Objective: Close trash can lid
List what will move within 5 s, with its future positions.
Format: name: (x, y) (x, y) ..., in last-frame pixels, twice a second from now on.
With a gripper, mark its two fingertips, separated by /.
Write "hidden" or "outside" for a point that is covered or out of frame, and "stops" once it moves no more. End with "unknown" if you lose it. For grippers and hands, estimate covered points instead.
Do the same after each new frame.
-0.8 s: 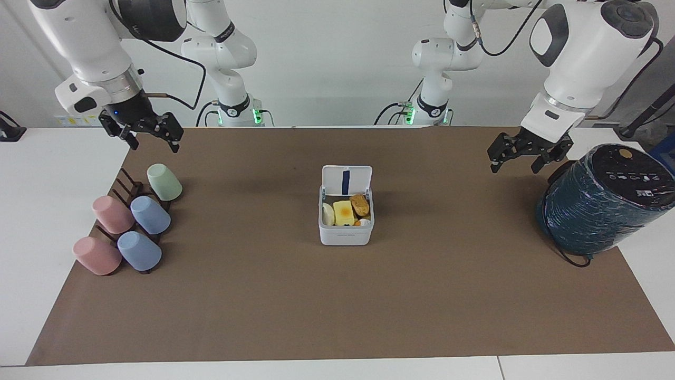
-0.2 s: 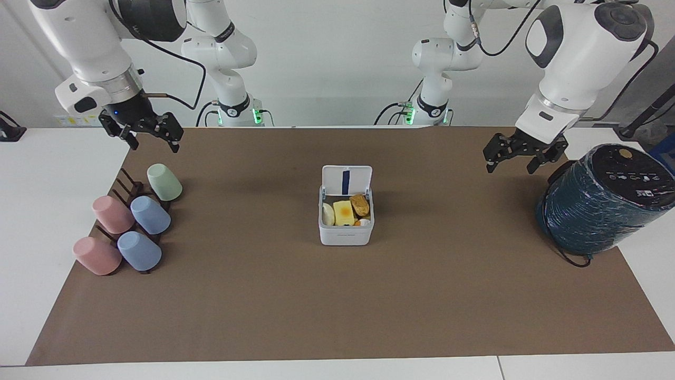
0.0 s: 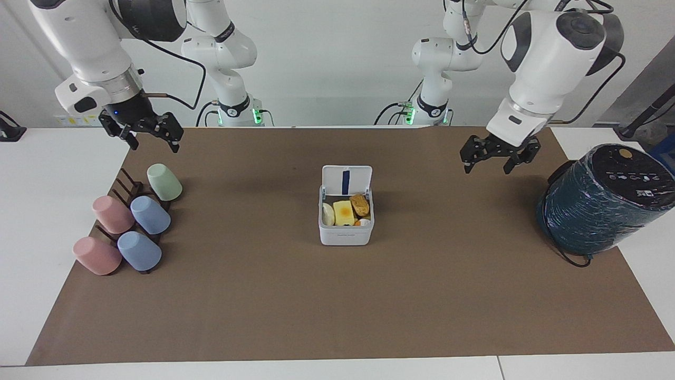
white trash can lid: (347, 180) (347, 180) (347, 180) (347, 181) (347, 181) (347, 184) (347, 192) (347, 199) (346, 204) stops
robot's left gripper: (469, 170)/(505, 171) (432, 165)/(447, 165) (397, 150)/(399, 150) (365, 149)/(368, 149) (353, 158)/(355, 158) (346, 175)/(349, 175) (345, 190)/(348, 191) (350, 205)/(352, 205) (348, 215)/(350, 215) (347, 222)/(349, 222) (346, 223)/(349, 223)

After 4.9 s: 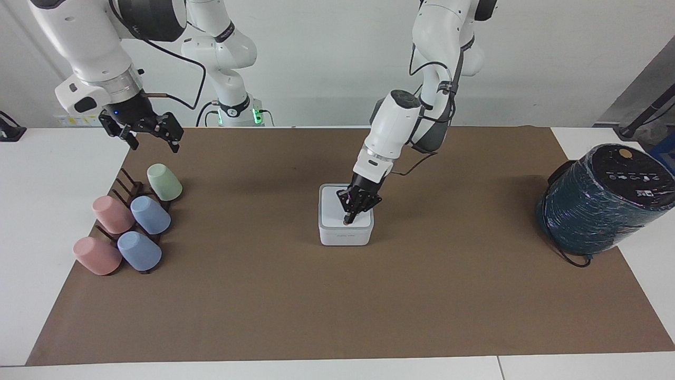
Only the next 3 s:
robot's left gripper: (346, 223)/(349, 223) (348, 222)/(351, 222) (386, 204)/(390, 203) (465, 187)/(474, 186) (498, 172)/(516, 172) (500, 164)/(537, 165) (502, 166)/(539, 168)

